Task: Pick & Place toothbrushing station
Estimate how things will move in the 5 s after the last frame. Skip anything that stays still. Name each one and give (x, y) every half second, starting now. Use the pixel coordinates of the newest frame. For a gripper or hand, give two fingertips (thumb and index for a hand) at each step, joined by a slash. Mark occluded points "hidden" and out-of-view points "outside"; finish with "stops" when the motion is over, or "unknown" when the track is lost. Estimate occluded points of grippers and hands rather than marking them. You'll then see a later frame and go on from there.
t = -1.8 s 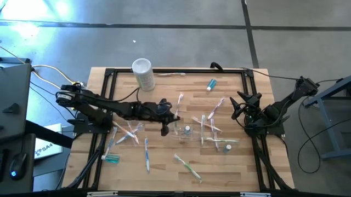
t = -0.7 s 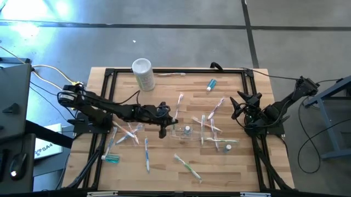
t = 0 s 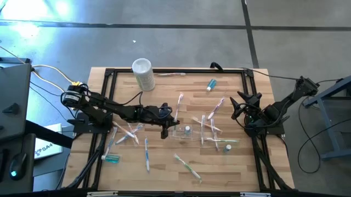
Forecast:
human hand: outside outside outside outside outside outside outside (163, 192)/(163, 182) (166, 178)/(167, 169) (160, 179)/(162, 170) (157, 180)/(159, 172)
robot's left gripper: (180, 122)/(180, 123) (180, 122)/(180, 124) (180, 125)/(180, 126) (180, 123)/(180, 129) (185, 120)/(184, 128) (190, 110)/(190, 119) (189, 86)/(190, 94) (182, 58)/(185, 65) (184, 62)/(187, 68) (178, 67)/(179, 73) (176, 74)/(177, 79)

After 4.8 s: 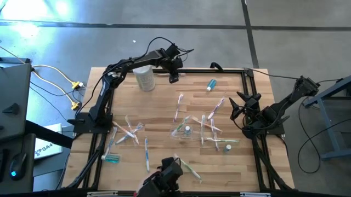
human hand: (157, 180)/(159, 171) (156, 181)/(158, 172) (155, 182)/(157, 173) (158, 180)/(160, 173) (161, 179)/(163, 172) (164, 178)/(165, 171) (166, 175)/(164, 167) (155, 175)/(157, 165) (154, 176)/(157, 166) (155, 178)/(157, 168) (156, 181)/(159, 171)
robot's left gripper: (177, 71)/(178, 76) (175, 76)/(176, 82) (172, 81)/(173, 84) (172, 82)/(172, 82) (174, 77)/(175, 82) (176, 78)/(176, 85) (177, 71)/(177, 78) (173, 67)/(175, 74) (173, 70)/(174, 76) (173, 73)/(174, 79) (174, 75)/(175, 82)

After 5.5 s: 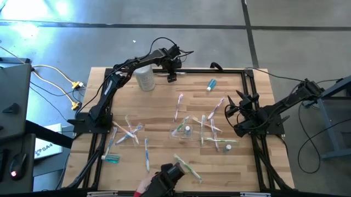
human hand: (155, 183)/(157, 175) (154, 184)/(156, 176) (154, 185)/(156, 177) (154, 192)/(155, 184) (156, 186)/(157, 178) (162, 180)/(159, 171) (167, 176)/(166, 168) (169, 174)/(169, 166) (167, 172)/(168, 165) (165, 171)/(167, 164) (162, 174)/(164, 166)
robot's left gripper: (173, 77)/(175, 84) (173, 79)/(175, 85) (174, 79)/(175, 85) (174, 80)/(176, 86) (173, 79)/(174, 85) (173, 79)/(173, 86) (176, 70)/(175, 77) (181, 69)/(181, 76) (181, 70)/(181, 77) (179, 71)/(180, 78) (177, 74)/(178, 79)

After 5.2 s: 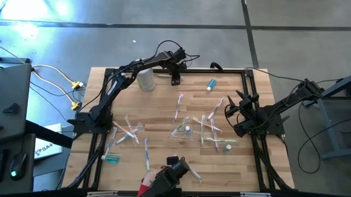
pale pink toothbrush: (171, 76) (171, 75) (172, 74) (177, 79) (199, 106) (212, 120) (214, 114) stops
robot's left gripper: (177, 76)/(177, 79) (175, 78)/(175, 79) (179, 73)/(179, 73) (191, 78)/(191, 78) (208, 112)/(208, 113) (220, 123)/(220, 123) (220, 117)/(219, 117) (222, 116)/(221, 117) (222, 112)/(222, 113) stops
robot's right gripper: (228, 95)/(236, 91) (228, 95)/(236, 91) (228, 95)/(236, 91) (225, 97)/(232, 93) (224, 98)/(231, 93) (214, 111)/(219, 103) (211, 121)/(213, 110) (215, 120)/(216, 108) (207, 121)/(207, 109) (208, 116)/(208, 111) (207, 112)/(208, 111)

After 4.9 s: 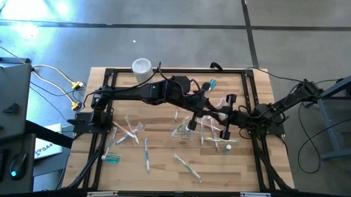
pale pink toothbrush: (214, 112) (216, 114) (228, 114) (235, 113) (229, 118) (213, 121) (205, 121) (201, 122) (197, 124) stops
robot's left gripper: (221, 112)/(221, 114) (220, 110)/(217, 119) (209, 94)/(208, 107) (185, 82)/(186, 93) (184, 82)/(184, 93) (172, 86)/(173, 97) (174, 96)/(174, 107) (175, 100)/(175, 110) stops
robot's right gripper: (207, 113)/(208, 112) (208, 113)/(208, 112) (225, 110)/(226, 109) (230, 109)/(231, 108) (227, 116)/(227, 116) (210, 121)/(210, 120) (202, 118)/(202, 117) (198, 121)/(198, 121) (194, 124)/(193, 123) stops

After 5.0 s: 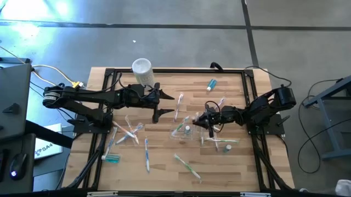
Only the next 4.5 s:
pale pink toothbrush: (195, 124) (194, 124) (195, 125) (201, 132) stops
robot's right gripper: (193, 123)/(193, 122) (192, 124)/(192, 119) (197, 124)/(196, 117) (208, 135)/(206, 128) (222, 139)/(222, 132) (229, 148)/(231, 142) (227, 148)/(231, 143) (226, 148)/(230, 143) (227, 149)/(228, 146) (228, 146)/(229, 143)

